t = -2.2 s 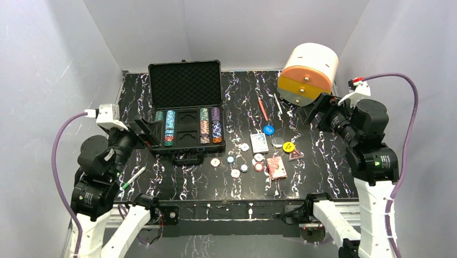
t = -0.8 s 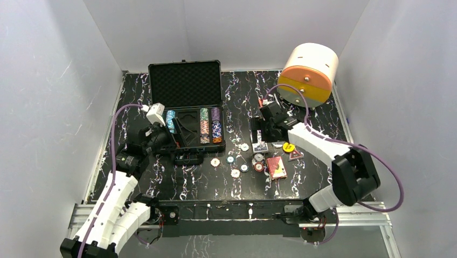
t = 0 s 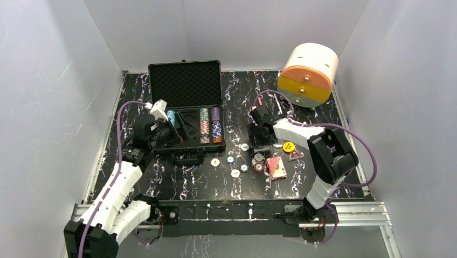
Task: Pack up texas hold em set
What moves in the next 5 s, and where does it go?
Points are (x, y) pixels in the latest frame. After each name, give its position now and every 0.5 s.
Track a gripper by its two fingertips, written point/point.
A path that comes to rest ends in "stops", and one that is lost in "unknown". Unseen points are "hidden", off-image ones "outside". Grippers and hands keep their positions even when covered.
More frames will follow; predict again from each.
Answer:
blue card deck: (259, 143) (241, 131) (219, 136) (208, 145) (206, 145) (195, 128) (185, 112) (186, 112) stops
robot's left gripper: (185, 133)/(199, 129) (191, 134)/(203, 128) (201, 139)/(210, 131) (206, 145)/(209, 141) (206, 141)/(207, 140) (181, 117)/(183, 116) (182, 112)/(184, 111) (185, 113)/(187, 112) (185, 113)/(186, 113) (185, 116)/(189, 112) (172, 115)/(183, 110)
robot's right gripper: (253, 147)/(267, 144) (240, 133)/(253, 128) (217, 149)/(224, 138) (212, 154)/(216, 142) (211, 149)/(220, 133) (223, 134)/(239, 123) (222, 135)/(238, 127) stops

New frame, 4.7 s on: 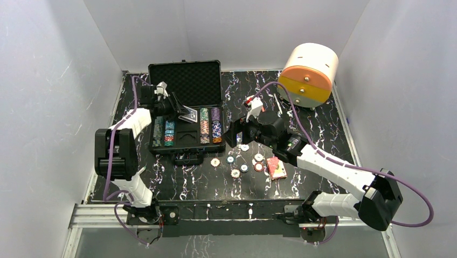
red card deck: (276, 167) (276, 167) (276, 167) (276, 167) (276, 167) (276, 167) (271, 162) (264, 154) (257, 147) (230, 145) (221, 147)
robot's left gripper: (184, 116)/(189, 112) (172, 115)/(183, 110) (177, 117)/(180, 116) (178, 118)/(180, 118) (177, 112)/(182, 110) (177, 117)/(185, 114) (180, 121)/(194, 118) (179, 120)/(194, 117) (183, 120)/(197, 116) (207, 135)/(217, 128) (218, 144)/(224, 138)
robot's right gripper: (222, 135)/(238, 127) (222, 135)/(238, 127) (222, 135)/(238, 127) (223, 134)/(239, 127) (227, 133)/(244, 126) (257, 141)/(278, 143) (270, 164)/(290, 168) (266, 170)/(284, 171) (264, 161)/(280, 161) (234, 150)/(247, 143) (222, 153)/(232, 144)

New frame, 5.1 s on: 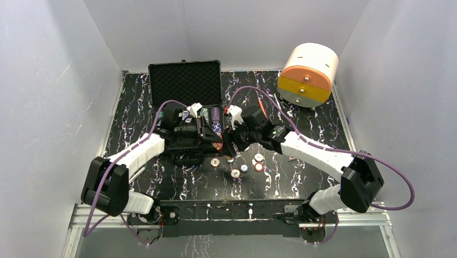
red card deck: (220, 148) (221, 148) (195, 131) (188, 132) (187, 133) stops
robot's left gripper: (222, 143)/(223, 142) (220, 141)/(221, 140) (191, 128)/(192, 127) (184, 131)/(186, 130) (185, 132)/(187, 131) (170, 133)/(183, 128) (171, 136)/(181, 132) (178, 137)/(180, 136) (173, 131)/(181, 128) (170, 117)/(183, 116) (168, 119)/(186, 117)
robot's right gripper: (221, 152)/(231, 143) (220, 144)/(235, 132) (227, 137)/(243, 128) (225, 138)/(242, 130) (225, 137)/(241, 129) (225, 137)/(241, 129) (225, 138)/(241, 130) (225, 138)/(242, 130) (231, 137)/(249, 132) (249, 148)/(269, 149) (253, 155)/(269, 157)

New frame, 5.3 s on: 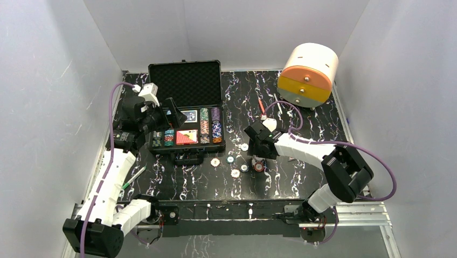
white poker chip: (258, 158) (254, 153) (244, 143) (233, 138) (231, 138) (231, 138) hidden hidden hidden hidden hidden
robot's left gripper: (168, 120)/(186, 117) (171, 119)/(189, 116) (180, 125)/(195, 122) (211, 140)/(222, 139) (224, 144)/(232, 142) (232, 142)/(234, 142) (228, 139)/(228, 139) (208, 145)/(208, 145) (204, 144)/(204, 144) (203, 140)/(204, 141) (205, 135)/(207, 140)
robot's right gripper: (253, 153)/(268, 156) (253, 155)/(266, 156) (253, 152)/(262, 154) (238, 136)/(246, 140) (232, 136)/(238, 143) (231, 137)/(236, 144) (235, 130)/(246, 143) (253, 127)/(264, 139) stops

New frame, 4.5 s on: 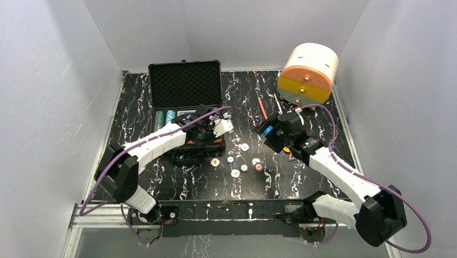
green poker chip: (244, 168) (244, 168) (244, 168) (244, 168) (243, 167) (235, 161) (226, 150) (219, 143) (216, 140) hidden hidden
robot's left gripper: (203, 137)/(205, 142) (201, 116)/(211, 126) (189, 121)/(209, 123) (180, 131)/(200, 128) (180, 137)/(200, 134) (194, 148)/(211, 147) (212, 146)/(220, 147) (216, 142)/(219, 142) (218, 137)/(218, 137) (185, 141)/(185, 141) (156, 146)/(156, 146)
robot's right gripper: (254, 129)/(265, 141) (254, 137)/(268, 146) (243, 157)/(259, 160) (237, 165)/(252, 169) (239, 165)/(248, 167) (227, 150)/(236, 152) (220, 142)/(228, 146) (216, 136)/(223, 141) (214, 132)/(224, 141) (238, 117)/(251, 127) (241, 121)/(254, 130)

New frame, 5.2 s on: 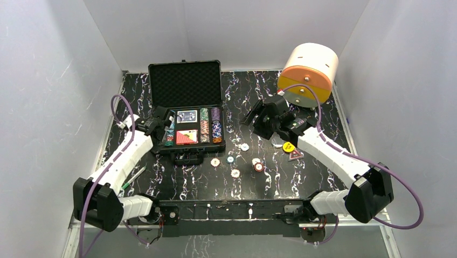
robot's left gripper: (155, 146)/(155, 146) (156, 146)/(157, 146) (157, 142)/(157, 142) (154, 146)/(154, 146) (154, 149)/(154, 148) (155, 146)/(155, 146) (155, 144)/(155, 143) (160, 145)/(162, 140) (155, 145)/(160, 135) (157, 129)/(174, 116) (165, 121)/(183, 115)
robot's right gripper: (241, 121)/(254, 130) (243, 121)/(255, 130) (244, 123)/(256, 132) (243, 123)/(256, 132) (244, 124)/(256, 133) (244, 124)/(256, 133) (244, 124)/(257, 133) (245, 125)/(258, 134) (245, 124)/(258, 133) (248, 136)/(264, 141) (233, 153)/(248, 153)

